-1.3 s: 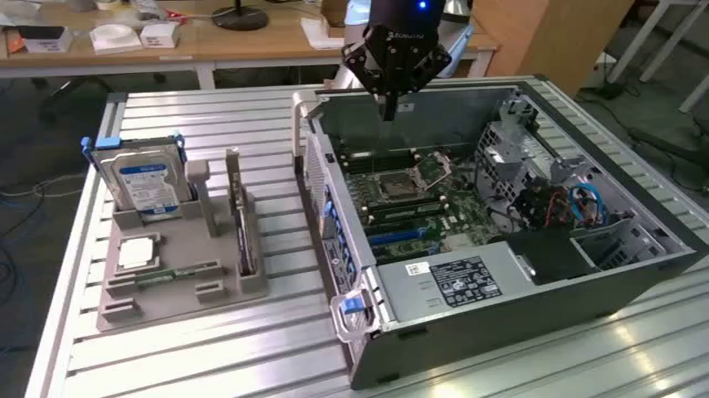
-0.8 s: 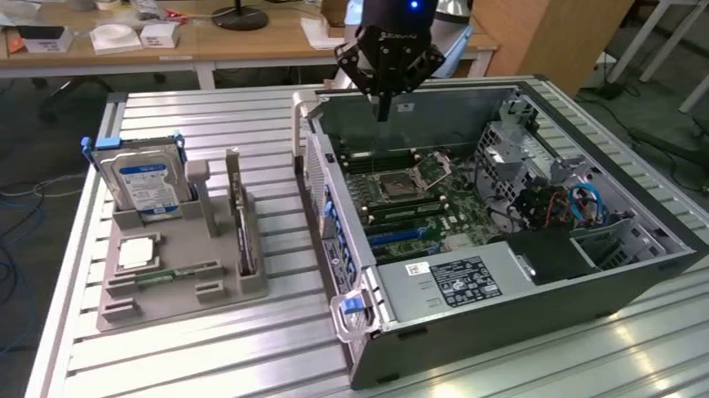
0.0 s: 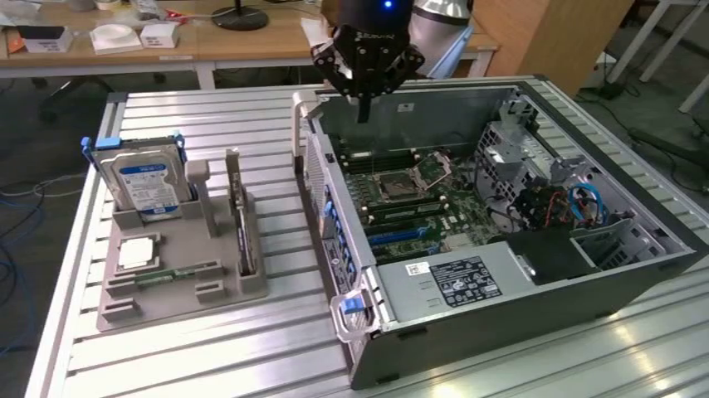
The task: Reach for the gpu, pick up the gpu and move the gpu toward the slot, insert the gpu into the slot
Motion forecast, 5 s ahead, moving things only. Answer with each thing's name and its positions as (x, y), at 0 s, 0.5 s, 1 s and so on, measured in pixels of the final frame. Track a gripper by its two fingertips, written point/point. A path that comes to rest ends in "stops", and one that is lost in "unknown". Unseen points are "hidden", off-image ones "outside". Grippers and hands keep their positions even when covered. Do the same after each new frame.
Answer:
gripper: (360, 121)/(360, 121) (345, 122)/(345, 122) (330, 124)/(330, 124) (315, 125)/(315, 125) (301, 126)/(301, 126) (288, 127)/(288, 127) (274, 129)/(273, 129) (259, 130)/(259, 130) (244, 131)/(244, 131) (229, 133)/(228, 133) (214, 134)/(214, 134)

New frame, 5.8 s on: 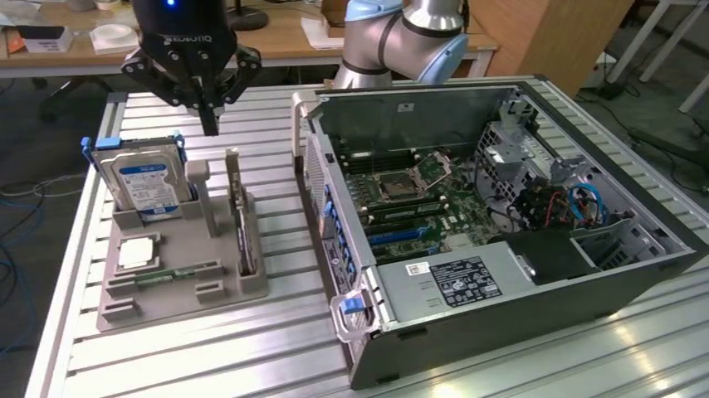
gripper: (213, 134)/(212, 134) (213, 134)/(212, 134) (219, 134)/(206, 135) (229, 133)/(195, 135) (232, 135)/(193, 139) (232, 141)/(194, 145) (232, 148)/(194, 152) (233, 154)/(195, 159) (234, 162)/(196, 167) (236, 169)/(199, 175) (243, 174)/(206, 180)

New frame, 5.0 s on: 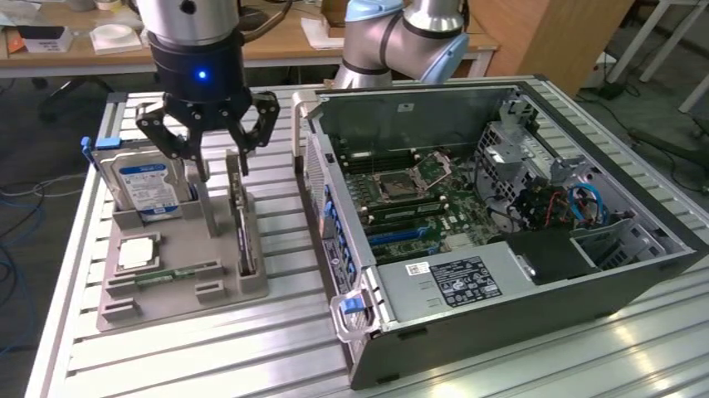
gripper: (243, 174)/(206, 180) (247, 179)/(211, 185) (249, 186)/(213, 192) (250, 193)/(214, 199) (251, 201)/(215, 207) (252, 208)/(217, 214) (255, 213)/(220, 219) (257, 217)/(223, 223) stops

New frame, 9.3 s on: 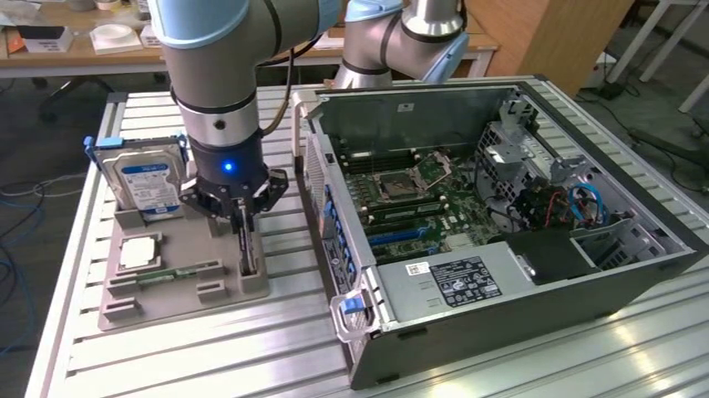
graphics card: (243, 222) (241, 215) (239, 208) (237, 200) (236, 192) (233, 179) (231, 165) (229, 151) (227, 135) (224, 119) (222, 103)
gripper: (249, 229)/(237, 231) (249, 228)/(237, 230) (248, 218)/(235, 220) (246, 207)/(233, 209) (244, 196)/(231, 198) (242, 185)/(229, 186) (241, 172)/(226, 173) (239, 158)/(224, 159) (236, 143)/(221, 144) (234, 128)/(218, 129) (232, 112)/(215, 113)

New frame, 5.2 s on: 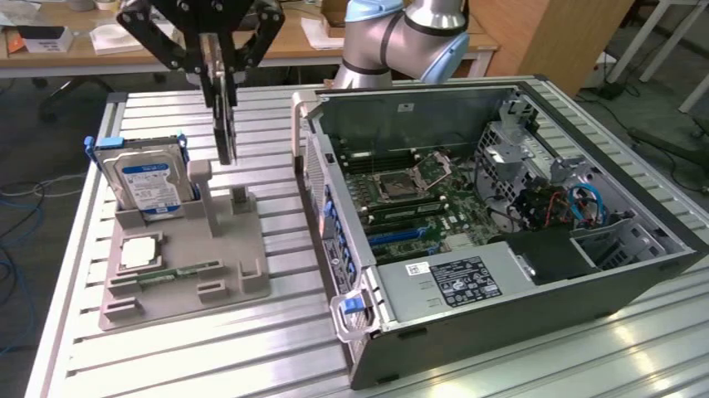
graphics card: (220, 96) (232, 93) (244, 89) (255, 86) (267, 83) (280, 82) (293, 82) (306, 82) (318, 83) (330, 84) (340, 85)
gripper: (231, 105)/(214, 106) (234, 97)/(217, 98) (252, 94)/(236, 95) (267, 92)/(251, 93) (275, 91)/(259, 92) (289, 90)/(273, 91) (297, 93)/(282, 93) (309, 92)/(293, 93) (321, 92)/(306, 93) (332, 92)/(317, 92) (341, 92)/(326, 93)

